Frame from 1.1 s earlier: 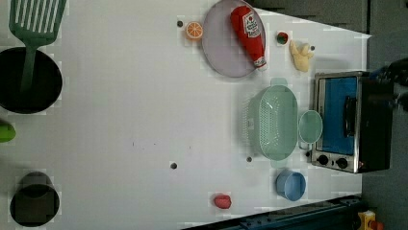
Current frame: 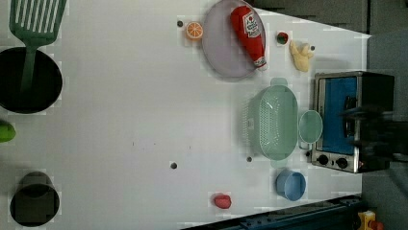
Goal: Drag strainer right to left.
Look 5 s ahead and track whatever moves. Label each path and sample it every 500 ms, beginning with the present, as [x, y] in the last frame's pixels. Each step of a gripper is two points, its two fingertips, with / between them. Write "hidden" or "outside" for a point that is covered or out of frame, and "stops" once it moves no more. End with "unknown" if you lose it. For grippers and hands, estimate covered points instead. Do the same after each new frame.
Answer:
green oval strainer: [274, 123] [274, 123] [274, 123] [274, 123] [263, 122] [254, 126] [240, 123] [226, 120] [212, 118] [192, 119] [172, 122]
robot gripper: [341, 114]/[349, 143] [307, 113]/[313, 141] [274, 113]/[276, 139] [259, 112]/[260, 140] [249, 111]/[251, 139] [240, 116]/[242, 143] [224, 112]/[227, 141] [208, 109]/[212, 139] [192, 106]/[196, 137] [171, 107]/[177, 140] [149, 111]/[155, 145]

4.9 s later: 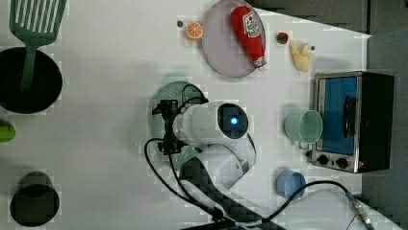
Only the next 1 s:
green oval strainer: [175, 121] [164, 124] [161, 125]
robot gripper: [152, 112]/[159, 145] [138, 108]/[141, 143] [155, 122]/[165, 155]

